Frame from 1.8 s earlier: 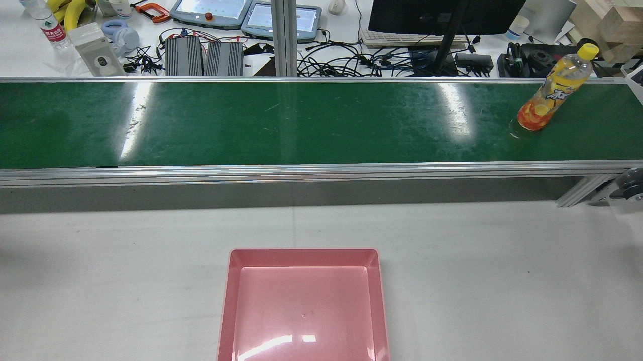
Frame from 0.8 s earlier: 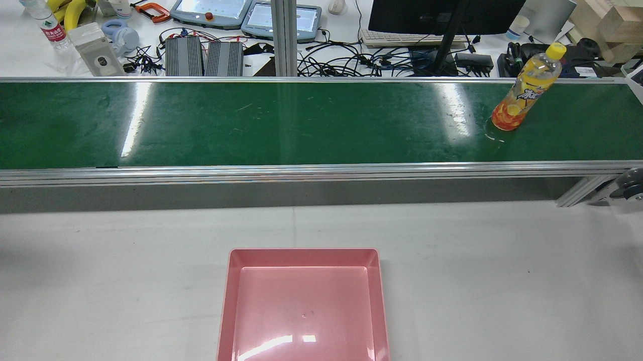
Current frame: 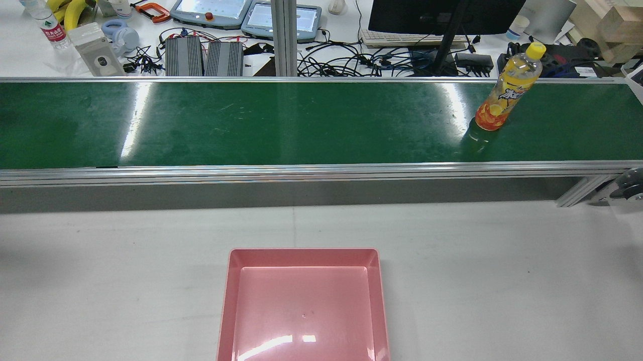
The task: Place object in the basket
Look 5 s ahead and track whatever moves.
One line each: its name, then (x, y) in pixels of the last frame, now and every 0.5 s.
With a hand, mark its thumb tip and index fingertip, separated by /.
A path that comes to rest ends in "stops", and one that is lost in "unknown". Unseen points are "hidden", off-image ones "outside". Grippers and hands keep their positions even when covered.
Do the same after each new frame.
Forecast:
iced tea bottle with yellow cap: (509, 87) (496, 87) (483, 87) (468, 87) (452, 87) (437, 87) (427, 87) (409, 87) (393, 87) (377, 87) (366, 87)
robot's left hand: outside outside outside outside outside outside outside (1, 20) (43, 34) (52, 37) (54, 37)

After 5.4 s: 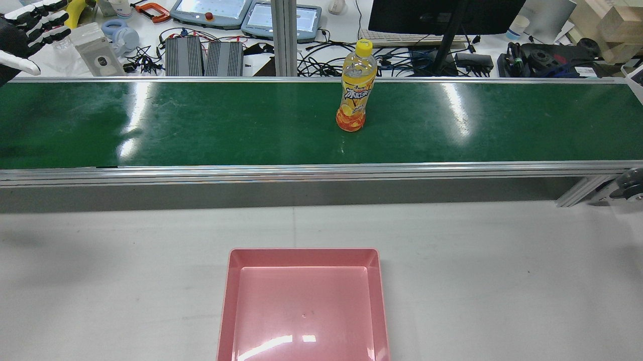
iced tea bottle with yellow cap: (357, 87) (337, 87) (318, 86) (306, 86) (289, 86) (272, 86) (256, 85) (242, 85) (230, 85) (213, 84) (207, 81)
five-fingered robot hand: (39, 72)/(64, 1) (41, 70)/(65, 1) (43, 68)/(66, 0) (46, 69)/(71, 1) (89, 75)/(116, 6) (132, 78)/(160, 9) (166, 78)/(194, 12) (188, 89)/(216, 23) (202, 100)/(231, 35) (214, 98)/(242, 34) (215, 93)/(239, 46)

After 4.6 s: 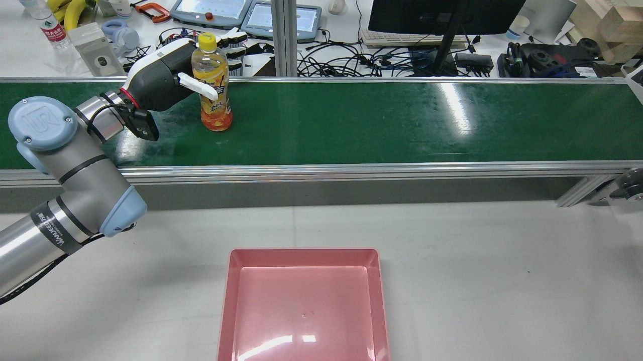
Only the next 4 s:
iced tea bottle with yellow cap: (211, 84) (207, 81) (205, 78) (232, 82) (265, 106) (294, 164) (313, 237) (299, 281) (263, 313)
five-fingered robot hand: (216, 97)/(243, 33) (215, 93)/(238, 47) (216, 88)/(235, 60) (243, 94)/(263, 64) (274, 121)/(298, 88) (299, 184)/(330, 147) (314, 265)/(354, 221) (315, 319)/(370, 248) (276, 334)/(365, 218)

